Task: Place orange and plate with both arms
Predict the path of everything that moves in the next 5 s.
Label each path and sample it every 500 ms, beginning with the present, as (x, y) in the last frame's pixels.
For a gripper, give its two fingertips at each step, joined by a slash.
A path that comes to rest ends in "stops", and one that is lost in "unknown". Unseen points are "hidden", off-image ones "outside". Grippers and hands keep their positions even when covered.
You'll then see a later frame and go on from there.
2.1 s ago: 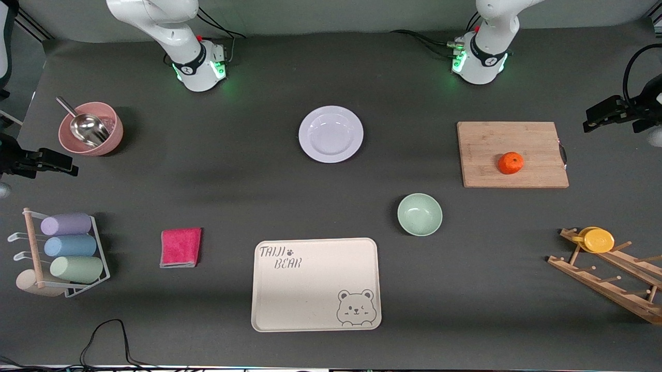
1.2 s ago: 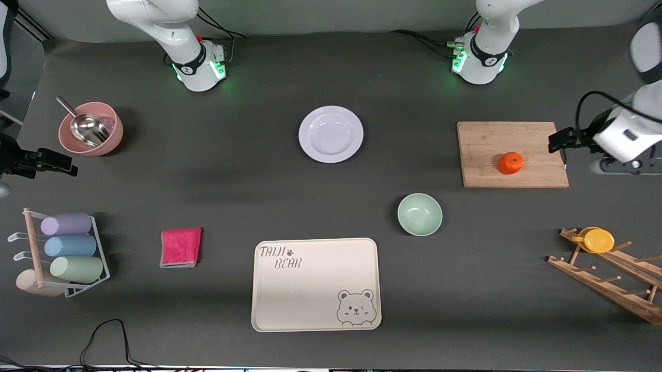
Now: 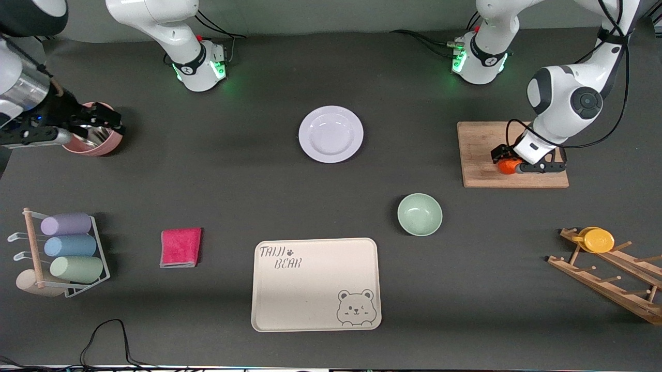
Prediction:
orange: (509, 164) (509, 164) (509, 164) (508, 163) (507, 161) (505, 160) (427, 138) (355, 115) hidden hidden (329, 133)
robot's left gripper: (495, 162)/(522, 161) (499, 161)/(527, 161) (499, 162)/(525, 162) (500, 164)/(520, 163) (504, 166)/(523, 166) (505, 163)/(525, 161) (421, 138)/(442, 134) (338, 112)/(358, 108) (322, 130)/(339, 125) (319, 133)/(343, 125) (358, 154)/(387, 144)
robot's right gripper: (88, 135)/(122, 132) (127, 130)/(155, 124) (174, 131)/(191, 124) (214, 136)/(221, 128) (237, 148)/(239, 137) (249, 152)/(251, 140) (253, 149)/(254, 136) (254, 145)/(255, 133) (254, 145)/(255, 133) (256, 143)/(257, 135) (262, 145)/(263, 140)

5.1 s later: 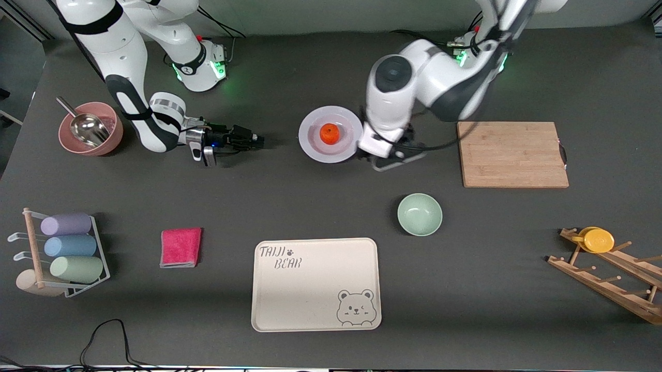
orange: (329, 133) (329, 133) (329, 133) (329, 133) (329, 133) (330, 134) (331, 135) (333, 135) (329, 133) (314, 134) (302, 171)
pale lavender plate: (331, 134) (331, 134) (331, 134) (331, 134) (331, 134) (332, 135) (333, 136) (334, 136) (331, 134) (316, 135) (304, 173)
robot's left gripper: (370, 159)/(399, 149) (480, 179)/(516, 172) (572, 161)/(610, 158) (586, 137)/(629, 134) (588, 131)/(631, 129) (571, 132)/(614, 130) (579, 133)/(623, 130) (578, 135)/(620, 133) (582, 134)/(624, 134) (594, 129)/(636, 129) (594, 127)/(636, 127)
robot's right gripper: (264, 145)/(265, 140) (281, 143)/(282, 139) (294, 143)/(295, 139) (301, 143)/(302, 139) (303, 142)/(305, 138) (305, 139)/(306, 136) (306, 138)/(306, 137) (307, 139)/(308, 138) (304, 139)/(304, 138) (285, 131)/(284, 130) (268, 178)/(268, 177)

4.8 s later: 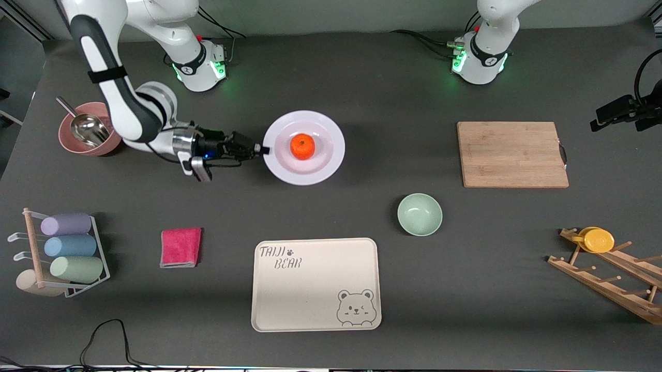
orange: (302, 147) (303, 205) (304, 262) (307, 271) (310, 280) (311, 284) (310, 283) (309, 283) (310, 281) stops
pale lavender plate: (304, 148) (305, 206) (305, 263) (308, 273) (311, 282) (312, 286) (311, 285) (311, 285) (312, 283) stops
robot's right gripper: (271, 152)/(271, 151) (266, 221)/(266, 220) (269, 269)/(269, 269) (278, 279)/(278, 279) (279, 286)/(279, 286) (281, 287)/(281, 287) (280, 287)/(280, 286) (279, 287)/(279, 286) (282, 285)/(282, 285) stops

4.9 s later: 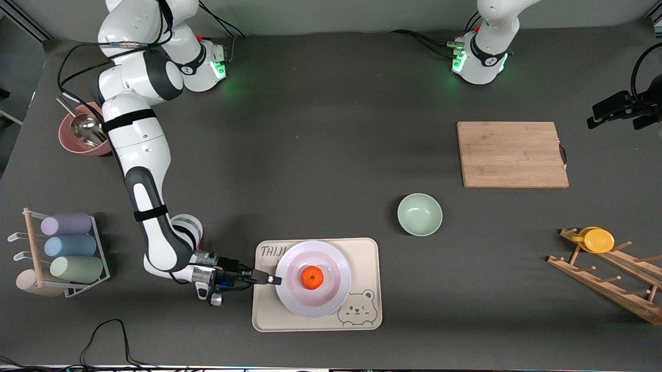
robot's right gripper: (282, 282)/(282, 282) (273, 283)/(276, 282) (260, 287)/(263, 286) (236, 281)/(240, 279) (174, 242)/(186, 239) (88, 206)/(116, 199) (40, 170)/(78, 168) stops

